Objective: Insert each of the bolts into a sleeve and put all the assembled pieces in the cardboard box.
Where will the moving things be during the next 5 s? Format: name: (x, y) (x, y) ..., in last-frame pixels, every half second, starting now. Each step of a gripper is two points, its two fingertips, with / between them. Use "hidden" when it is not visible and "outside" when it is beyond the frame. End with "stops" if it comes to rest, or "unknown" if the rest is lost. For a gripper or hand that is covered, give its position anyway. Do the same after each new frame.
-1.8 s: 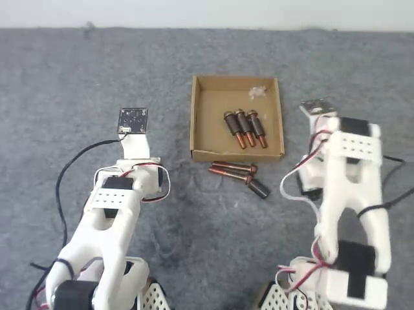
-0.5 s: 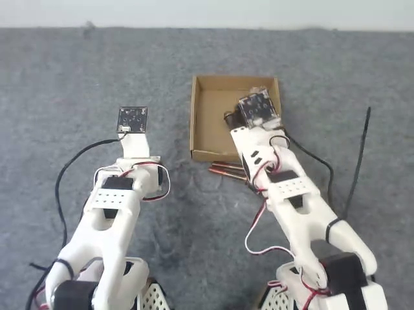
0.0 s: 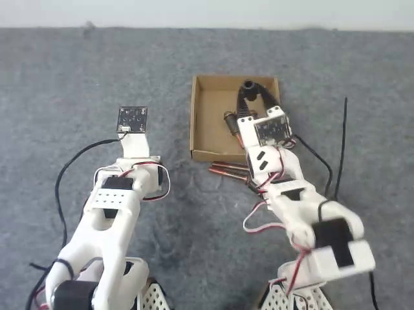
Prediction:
bolt with sleeve: (235, 129) (235, 129) (235, 129) (235, 129) (235, 129) (235, 129) (234, 131) (231, 137) (228, 141) (228, 141) (227, 137)
bolt with sleeve: (245, 127) (245, 127) (245, 127) (245, 127) (245, 127) (245, 127) (244, 128) (241, 133) (237, 136) stops
bolt with sleeve: (257, 128) (257, 128) (257, 128) (257, 128) (257, 128) (257, 128) (257, 128) (253, 131) (248, 134) stops
copper bolt: (231, 175) (231, 175) (231, 175) (231, 175) (231, 175) (231, 175) (231, 175) hidden (230, 182) hidden (230, 184)
copper bolt: (235, 167) (235, 167) (235, 167) (235, 167) (235, 167) (235, 167) (235, 167) hidden hidden hidden (234, 176)
black sleeve: (250, 90) (256, 120) (261, 141) (266, 146) (276, 146) (291, 145) stops
left gripper: (144, 165)/(150, 165) (144, 165)/(150, 165) (144, 165)/(150, 165) (146, 165)/(153, 165) (164, 164)/(170, 166) (194, 163)/(199, 168) (209, 163)/(213, 174) (209, 165)/(213, 179) (206, 172)/(211, 185) (206, 177)/(213, 189) (202, 165)/(211, 176)
right gripper: (243, 90)/(256, 86) (249, 120)/(263, 116) (254, 141)/(268, 138) (258, 146)/(273, 144) (268, 146)/(283, 144) (283, 144)/(298, 144) (285, 143)/(300, 143) stops

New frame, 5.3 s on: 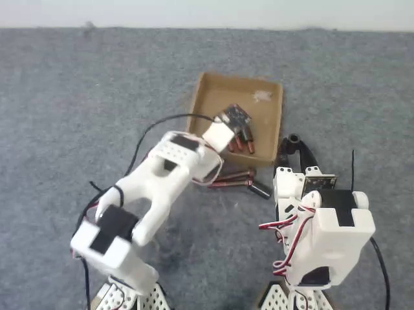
left gripper: (193, 153)/(204, 163) (202, 157)/(212, 167) (213, 176)/(216, 190) (217, 175)/(220, 191) (224, 174)/(227, 190) (231, 175)/(233, 190) (232, 177)/(234, 191) (231, 178)/(235, 191) (230, 178)/(235, 189) (230, 179)/(235, 187) (229, 179)/(234, 185)

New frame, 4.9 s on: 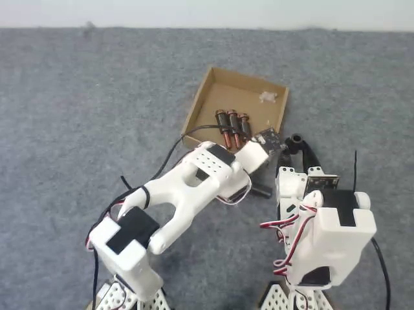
copper bolt: hidden hidden (204, 178) (181, 160) (159, 130) (155, 116) (169, 111) (199, 108) (213, 117) (218, 118) (218, 116)
black sleeve: (296, 143) (296, 143) (295, 143) (284, 142) (257, 137) (226, 145) (224, 148) (225, 150) stops
left gripper: (230, 179)/(234, 185) (228, 178)/(232, 184) (204, 172)/(210, 177) (180, 154)/(187, 157) (156, 127)/(164, 128) (151, 114)/(159, 114) (166, 108)/(173, 109) (196, 106)/(203, 108) (209, 116)/(217, 118) (214, 118)/(222, 120) (214, 115)/(222, 118)
right gripper: (288, 141)/(303, 142) (288, 141)/(303, 142) (288, 142)/(303, 142) (276, 141)/(291, 141) (249, 138)/(264, 135) (219, 146)/(234, 142) (217, 149)/(232, 145) (218, 151)/(232, 147) stops

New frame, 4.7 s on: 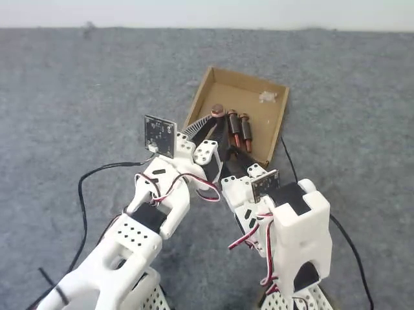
copper bolt: (218, 117) (218, 115) (218, 114) (218, 113) (221, 118) (221, 131) (220, 145) (226, 150) (230, 152) (234, 154) (237, 156)
black sleeve: (225, 151) (225, 151) (226, 151) (226, 151) (226, 152) (225, 153) (224, 155) (227, 156) (230, 157) (234, 159) (237, 161)
left gripper: (214, 116)/(222, 119) (214, 114)/(222, 117) (214, 113)/(221, 115) (214, 112)/(222, 115) (218, 117)/(225, 119) (217, 130)/(224, 133) (215, 145)/(223, 147) (212, 148)/(222, 153) (204, 147)/(215, 155) (182, 148)/(190, 152) (160, 149)/(165, 150)
right gripper: (218, 152)/(232, 148) (218, 152)/(232, 148) (218, 152)/(233, 148) (219, 152)/(233, 148) (219, 153)/(233, 149) (218, 154)/(232, 150) (217, 155)/(231, 151) (220, 156)/(234, 152) (223, 156)/(238, 152) (227, 158)/(242, 154) (230, 159)/(245, 156)

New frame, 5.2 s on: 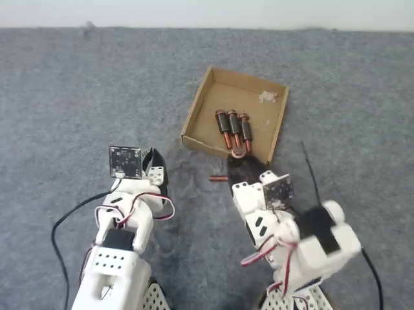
copper bolt: (239, 157) (250, 152) (255, 159) (254, 145) (258, 128) stops
black sleeve: (239, 161) (250, 156) (255, 161) (254, 145) (257, 124) (258, 123) (255, 123) hidden hidden hidden (255, 123)
right gripper: (232, 160)/(246, 157) (243, 154)/(258, 151) (248, 162)/(262, 159) (249, 147)/(261, 144) (252, 125)/(263, 123) (252, 123)/(263, 122) (249, 121)/(264, 119) (251, 127)/(266, 122) (255, 154)/(269, 146) (257, 187)/(269, 176) (256, 196)/(267, 184)

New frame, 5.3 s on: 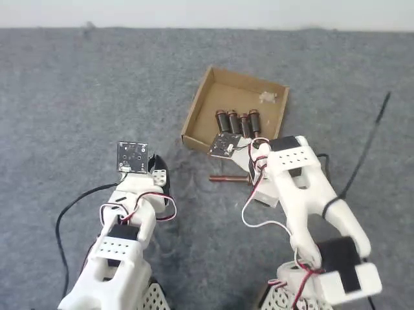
black sleeve: hidden hidden hidden hidden (289, 165) (293, 145) (291, 146) (288, 148) stops
left gripper: (153, 155)/(157, 155) (153, 155)/(157, 155) (153, 155)/(157, 155) (153, 155)/(157, 155) (154, 155)/(158, 155) (157, 156)/(161, 156) (157, 156)/(161, 156) (157, 156)/(161, 156) (171, 155)/(175, 155) (205, 157)/(210, 160) (224, 166)/(231, 172)
right gripper: (257, 196)/(266, 184) (257, 195)/(265, 184) (262, 194)/(270, 186) (275, 190)/(286, 187) (282, 166)/(295, 165) (286, 144)/(300, 143) (284, 145)/(299, 145) (281, 147)/(296, 147) stops

